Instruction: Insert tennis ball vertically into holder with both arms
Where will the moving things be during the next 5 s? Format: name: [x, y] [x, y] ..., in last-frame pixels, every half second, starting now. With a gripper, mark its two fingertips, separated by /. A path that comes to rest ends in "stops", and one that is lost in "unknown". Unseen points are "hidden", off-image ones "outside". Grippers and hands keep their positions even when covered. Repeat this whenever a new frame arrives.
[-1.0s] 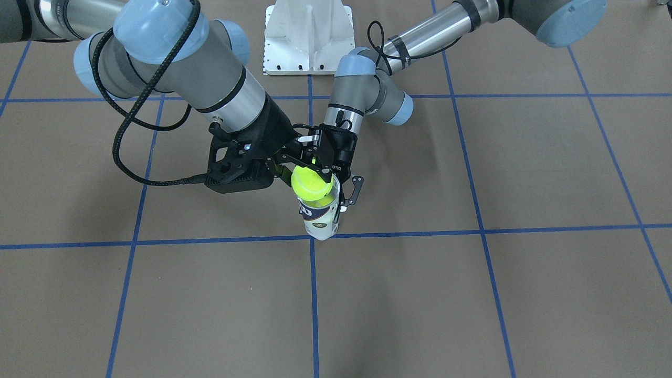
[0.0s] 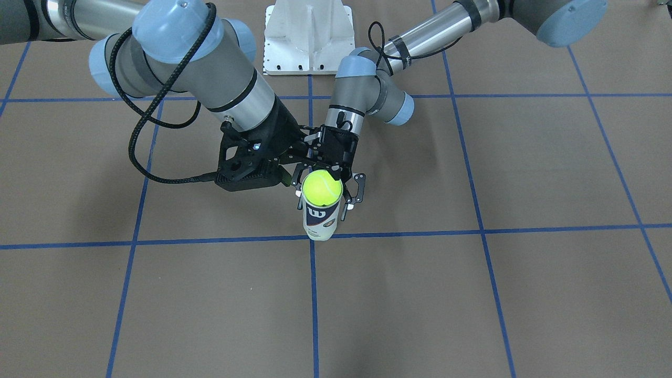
yellow-green tennis ball: [321, 189] [321, 190] [321, 190] [320, 191] [320, 200] [319, 206] stops
robot's left gripper: [340, 219]/[302, 209] [340, 218]/[301, 208] [339, 218]/[300, 208] [339, 218]/[301, 208] [340, 219]/[301, 208] [340, 219]/[302, 208] [341, 219]/[302, 209] [337, 213]/[299, 202] [338, 184]/[303, 172] [367, 159]/[334, 146] [431, 159]/[397, 144]
robot's right gripper: [338, 180]/[294, 185] [338, 179]/[293, 185] [339, 176]/[302, 182] [324, 180]/[324, 180] [323, 186]/[323, 186] [323, 184]/[323, 184] [333, 180]/[314, 183] [336, 177]/[291, 185] [331, 177]/[283, 185] [293, 175]/[243, 185] [213, 193]/[166, 203]

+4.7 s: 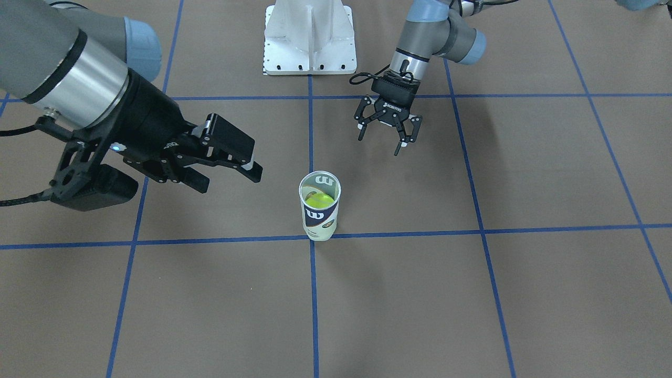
robot's left gripper: [391, 155]/[359, 141] [461, 160]/[425, 145] [568, 166]/[525, 155] [667, 166]/[625, 160] outside/[671, 155] outside outside outside outside outside outside
robot's right gripper: [263, 180]/[214, 190] [174, 204]/[129, 214] [72, 223]/[28, 236] outside outside outside outside stops

